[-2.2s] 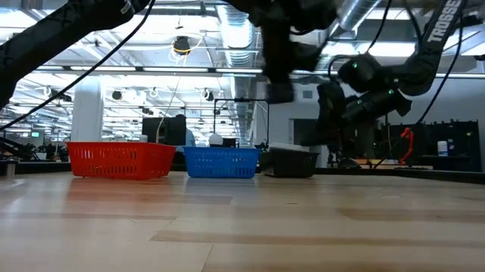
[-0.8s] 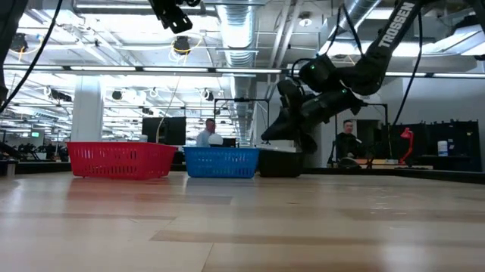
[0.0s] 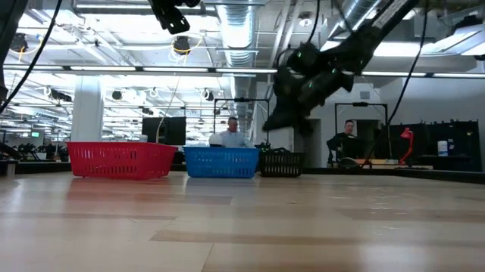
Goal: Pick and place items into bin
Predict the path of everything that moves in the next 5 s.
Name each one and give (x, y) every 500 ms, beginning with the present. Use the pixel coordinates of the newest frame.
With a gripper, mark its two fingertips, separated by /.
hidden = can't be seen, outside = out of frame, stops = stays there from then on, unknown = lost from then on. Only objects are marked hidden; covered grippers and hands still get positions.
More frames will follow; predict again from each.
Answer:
robot's left gripper: (158, 18)/(162, 26) outside/(134, 0) (130, 35)/(134, 32) (128, 31)/(127, 24) (126, 33)/(121, 26) (129, 57)/(126, 55) (130, 69)/(126, 66) stops
robot's right gripper: (262, 134)/(262, 134) (306, 31)/(306, 31) (347, 28)/(347, 28) (365, 40)/(365, 40) (358, 60)/(358, 60) (360, 87)/(360, 87) (363, 103)/(363, 103) stops

